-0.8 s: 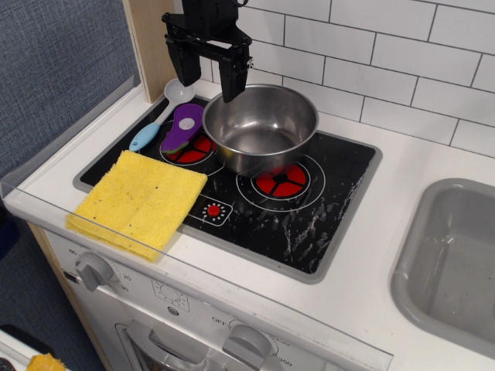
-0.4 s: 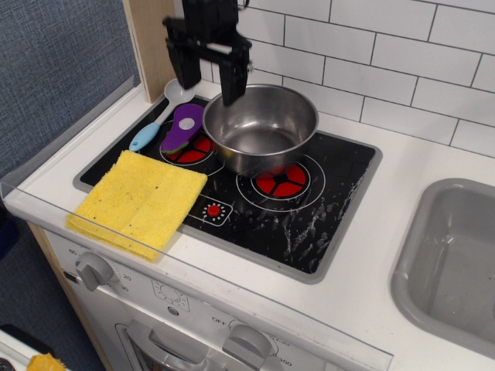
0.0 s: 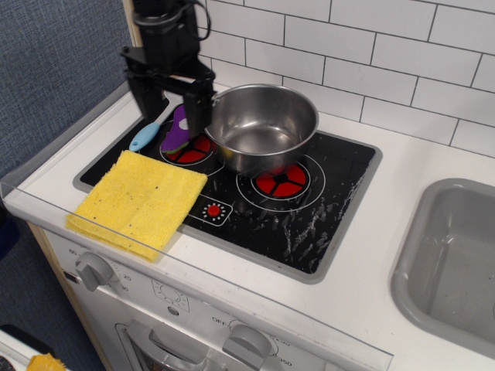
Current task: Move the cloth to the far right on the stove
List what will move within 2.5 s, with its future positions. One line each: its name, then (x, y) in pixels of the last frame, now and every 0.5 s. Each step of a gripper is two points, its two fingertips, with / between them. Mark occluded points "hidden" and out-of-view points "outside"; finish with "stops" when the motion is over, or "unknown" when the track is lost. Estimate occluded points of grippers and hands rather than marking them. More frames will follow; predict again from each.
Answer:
yellow cloth: (137, 203) (137, 202) (139, 197) (177, 207) (240, 227) (291, 243)
steel pot: (260, 128) (260, 128) (260, 128) (270, 128) (288, 126) (302, 125)
purple toy eggplant: (183, 128) (183, 128) (184, 127) (187, 126) (193, 127) (197, 127)
grey spoon with blue handle: (163, 114) (163, 114) hidden hidden hidden (176, 110)
black robot gripper: (152, 121)/(196, 137) (133, 151)/(178, 168) (141, 166)/(183, 182) (184, 184)/(227, 205) (251, 206)/(296, 234) (305, 223)/(351, 257)

